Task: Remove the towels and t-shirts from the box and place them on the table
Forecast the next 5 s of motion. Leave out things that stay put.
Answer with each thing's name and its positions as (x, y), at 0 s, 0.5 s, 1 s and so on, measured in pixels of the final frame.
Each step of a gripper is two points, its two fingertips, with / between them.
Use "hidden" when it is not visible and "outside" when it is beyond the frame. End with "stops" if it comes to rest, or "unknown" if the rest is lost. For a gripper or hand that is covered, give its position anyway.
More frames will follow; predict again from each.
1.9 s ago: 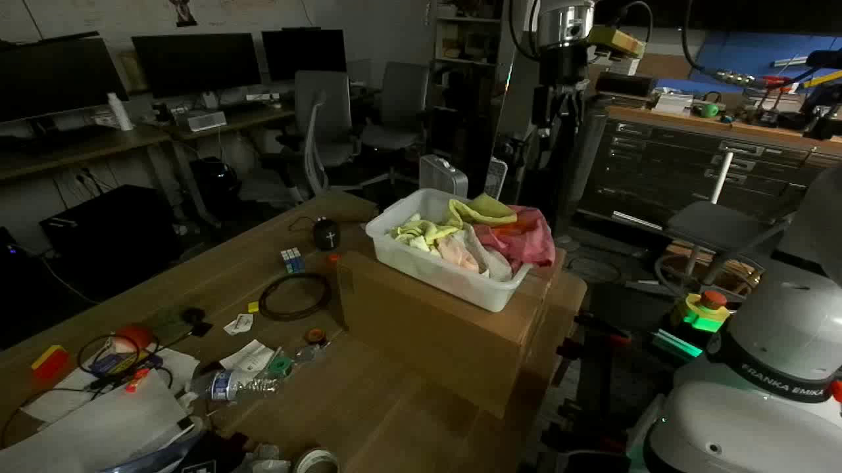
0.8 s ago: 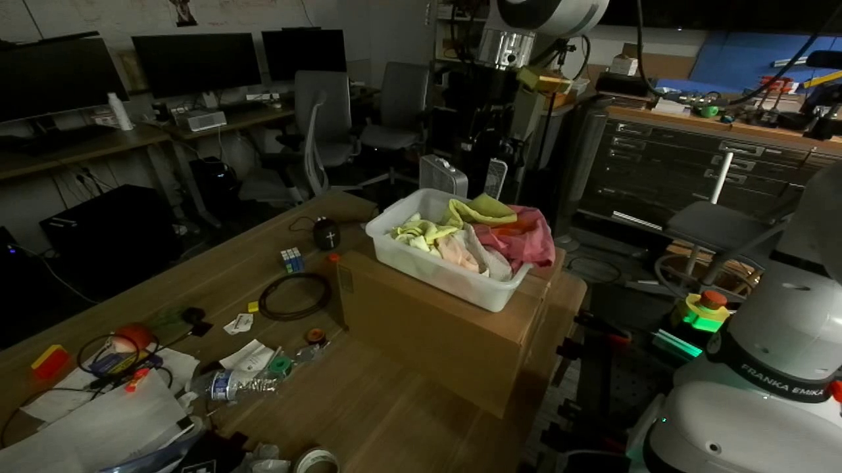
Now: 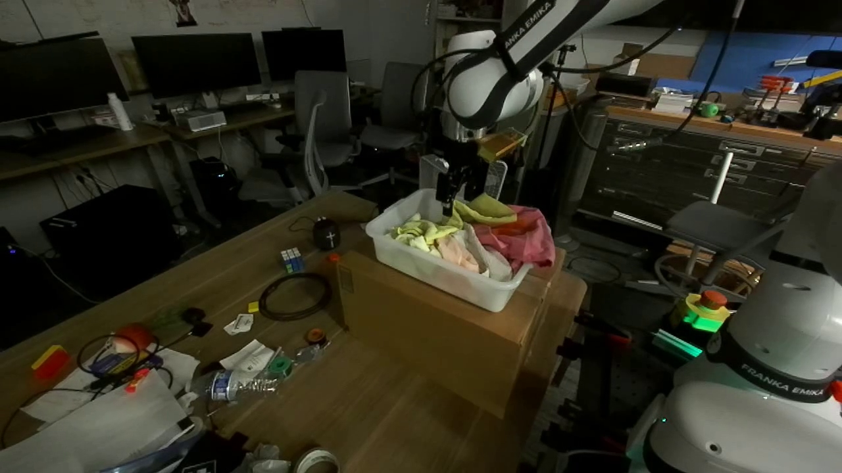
yellow towel: (458, 219) (459, 220) (459, 220) (461, 216) (463, 210) (460, 189) (449, 189) (448, 243) (380, 278) (369, 401) (370, 409)
gripper: (467, 200)/(449, 215) (461, 205)/(447, 225) (457, 206)/(448, 220) (454, 211)/(453, 213) (459, 196)/(458, 198) (442, 162)/(441, 163) (444, 151)/(443, 152) (431, 192)/(430, 193) (368, 207)/(366, 209) (387, 200)/(374, 215) (452, 189)/(429, 211)

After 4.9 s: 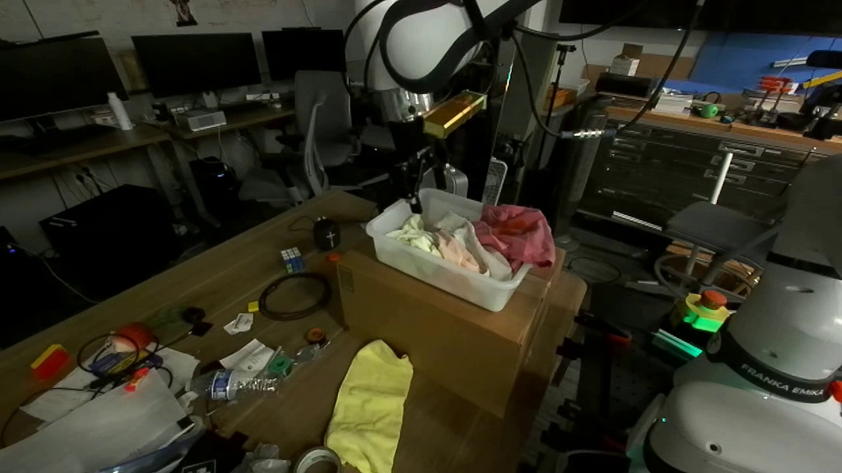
pink t-shirt with orange print: (517, 236) (517, 236) (517, 236) (517, 236) (518, 236) (519, 235) (524, 236) (514, 238) (485, 214) (424, 191) (368, 172)
white towel: (479, 248) (479, 248) (479, 248) (479, 248) (480, 251) (481, 252) (485, 252) (477, 246) (455, 225) (402, 204) (356, 186)
peach printed t-shirt: (457, 252) (457, 252) (457, 252) (457, 252) (458, 255) (460, 255) (464, 254) (460, 250) (454, 252) (424, 241) (401, 228)
gripper: (442, 188)/(419, 210) (500, 202)/(476, 222) (523, 210)/(507, 224) (508, 220)/(498, 234) (487, 233)/(477, 251) (486, 242)/(479, 256) (494, 249)/(493, 252) (481, 233)/(479, 235) (451, 195)/(448, 196) (400, 159)/(396, 157) (334, 122)/(329, 119)

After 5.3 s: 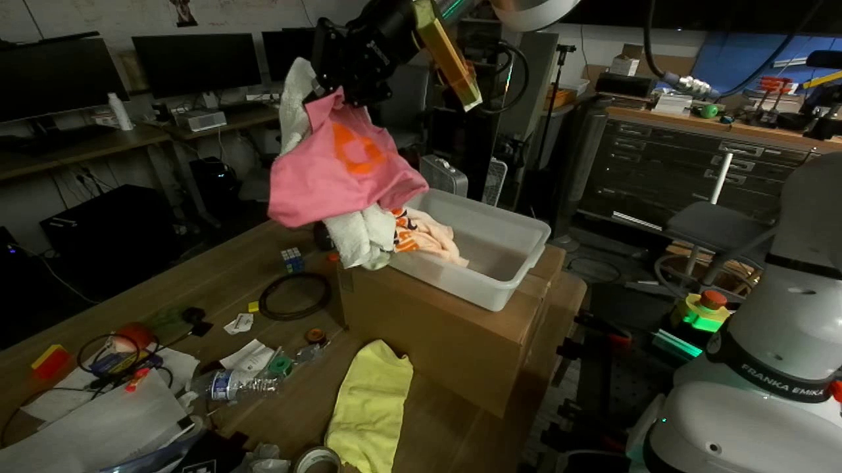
pink t-shirt with orange print: (342, 164) (308, 151) (270, 122) (239, 110) (303, 251) (343, 385) stops
white towel: (337, 177) (306, 159) (271, 145) (237, 151) (255, 267) (284, 393) stops
peach printed t-shirt: (395, 221) (374, 217) (346, 223) (237, 298) (238, 385) (251, 449) stops
gripper: (314, 112)/(308, 108) (285, 89)/(278, 83) (255, 46)/(247, 37) outside (291, 154)/(267, 149) (389, 171)/(357, 177) (405, 160)/(371, 174) (409, 174)/(375, 194) (406, 183)/(376, 203) (396, 193)/(369, 213) (389, 198)/(364, 218)

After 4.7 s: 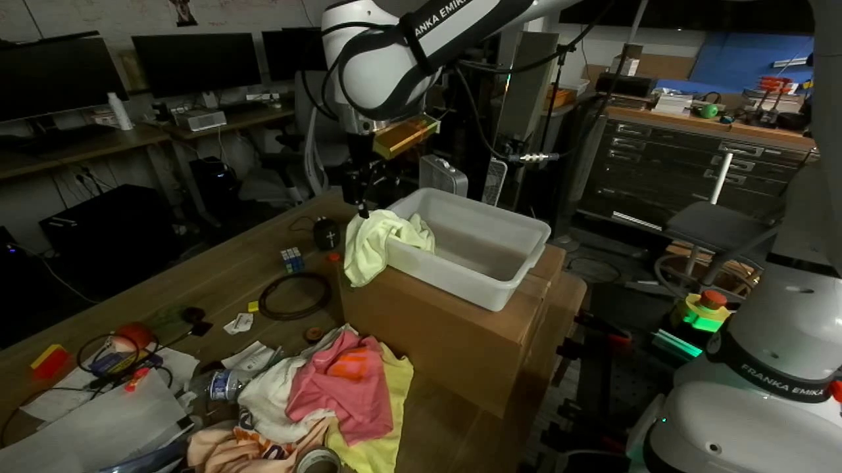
pale yellow-green cloth: (382, 243) (382, 243) (382, 243) (382, 244) (382, 245) (378, 242) (371, 233) (362, 216) (341, 174) (325, 157) (330, 239)
gripper: (393, 195)/(366, 215) (389, 199)/(365, 219) (389, 202)/(371, 223) (384, 211)/(371, 233) (380, 222)/(373, 235) (374, 225)/(373, 228) (373, 223)/(371, 226) (360, 194)/(358, 196) (340, 140)/(337, 142) (323, 90)/(319, 92) (303, 84)/(298, 87)

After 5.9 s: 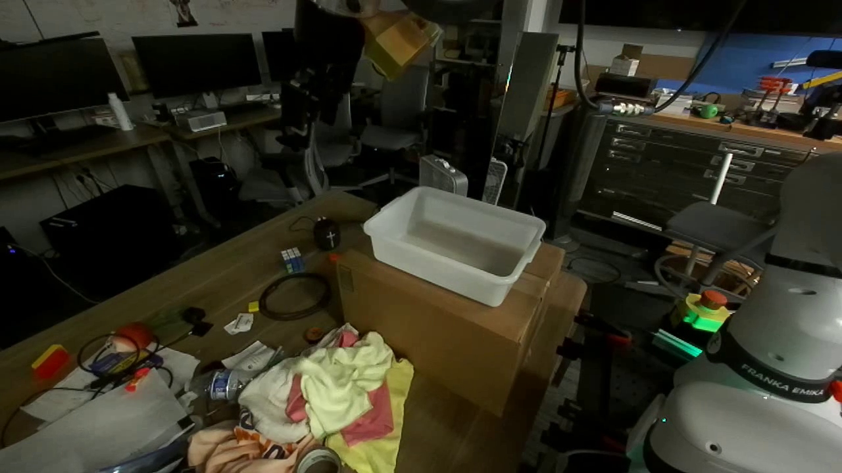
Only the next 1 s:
gripper: (324, 120)/(302, 140) (427, 128)/(402, 156) (495, 136)/(477, 160)

